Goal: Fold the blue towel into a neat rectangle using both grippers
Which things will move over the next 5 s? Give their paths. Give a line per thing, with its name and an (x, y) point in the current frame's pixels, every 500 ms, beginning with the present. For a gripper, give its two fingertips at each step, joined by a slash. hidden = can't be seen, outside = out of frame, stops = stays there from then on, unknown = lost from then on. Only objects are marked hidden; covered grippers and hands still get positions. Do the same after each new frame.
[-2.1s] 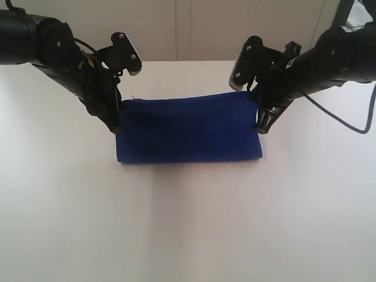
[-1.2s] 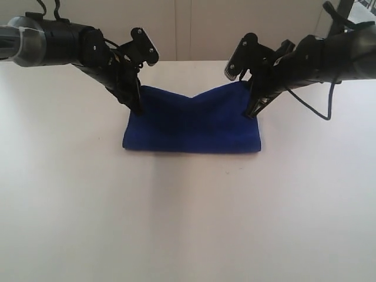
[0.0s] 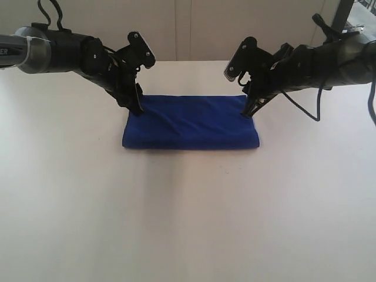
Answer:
blue towel: (191, 123) (191, 123) (191, 123) (191, 123) (190, 129) (189, 141) stops
robot's left gripper: (133, 83)/(144, 98) (123, 109)/(130, 114) (129, 111)/(131, 111) (136, 128)/(138, 128) (132, 140)/(134, 140) (127, 153)/(128, 153) (127, 159)/(129, 159) (127, 158)/(129, 158) (127, 152)/(129, 152) (125, 141)/(126, 141) (92, 133)/(94, 133)
robot's right gripper: (244, 94)/(253, 81) (244, 102)/(253, 95) (250, 100)/(250, 100) (244, 134)/(244, 134) (245, 144)/(245, 144) (251, 158)/(251, 158) (252, 162)/(252, 162) (248, 162)/(248, 162) (247, 154)/(248, 154) (248, 133)/(248, 133) (271, 115)/(271, 115)

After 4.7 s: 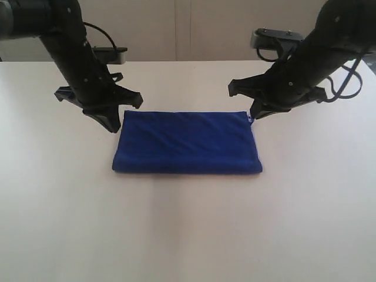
robot's left gripper: (115, 128)/(117, 129) (72, 114)/(74, 114) (19, 84)/(22, 85) (3, 123)/(6, 123) stops
robot's right gripper: (252, 115)/(253, 115) (300, 91)/(300, 91) outside outside outside outside outside outside outside stops

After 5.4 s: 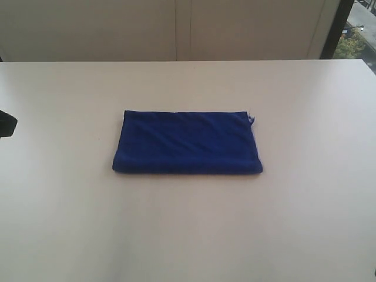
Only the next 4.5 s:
robot's left gripper: (3, 123)/(6, 123) outside outside outside outside stops

